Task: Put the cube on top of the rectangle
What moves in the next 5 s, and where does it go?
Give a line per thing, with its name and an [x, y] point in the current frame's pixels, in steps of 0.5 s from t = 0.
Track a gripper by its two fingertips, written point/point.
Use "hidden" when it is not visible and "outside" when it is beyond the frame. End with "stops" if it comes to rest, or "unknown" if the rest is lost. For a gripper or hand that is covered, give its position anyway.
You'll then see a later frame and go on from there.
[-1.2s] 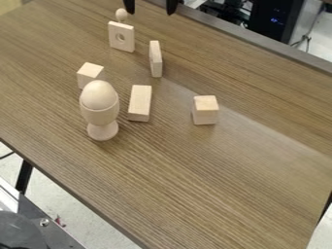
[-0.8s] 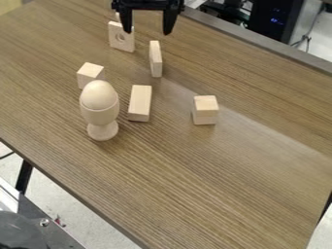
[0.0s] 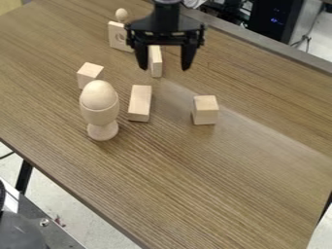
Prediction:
wooden cube: [205, 110] [205, 110] [205, 110] [208, 110] [206, 105] [194, 88] [180, 64] [173, 53] [166, 41] [162, 39] [158, 36]
black robot gripper: [144, 70]/[185, 70] [180, 88]/[221, 89] [187, 99]/[228, 99] [193, 109]/[228, 109] [192, 109]/[221, 109] [180, 92]/[208, 92] [167, 69]/[194, 67] [160, 57]/[187, 56] [154, 45]/[179, 45] [149, 43]/[175, 42] [145, 41]/[171, 40]

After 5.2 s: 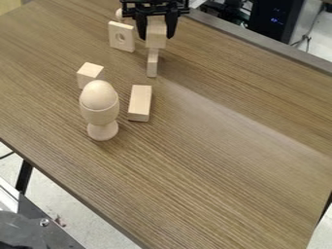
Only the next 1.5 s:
black robot gripper: [144, 40]/[169, 38] [143, 41]/[168, 40] [143, 46]/[168, 45] [137, 47]/[171, 46]

